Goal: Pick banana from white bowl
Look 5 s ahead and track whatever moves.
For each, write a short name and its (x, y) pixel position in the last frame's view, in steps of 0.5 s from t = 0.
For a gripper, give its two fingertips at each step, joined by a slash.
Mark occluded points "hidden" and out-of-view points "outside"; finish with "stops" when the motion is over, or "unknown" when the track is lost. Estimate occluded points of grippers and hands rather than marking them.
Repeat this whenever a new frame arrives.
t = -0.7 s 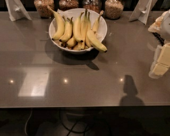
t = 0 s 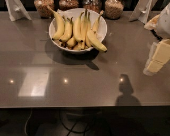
robot gripper: (150, 74)/(147, 72) (129, 63)/(126, 61) (111, 55)/(109, 53) (100, 51)/(99, 48) (100, 52)/(99, 48) (93, 53)/(95, 46) (86, 54)/(92, 45) (86, 52)/(95, 41) (87, 51)/(96, 40) (88, 49)/(95, 40) (89, 48)/(94, 41)

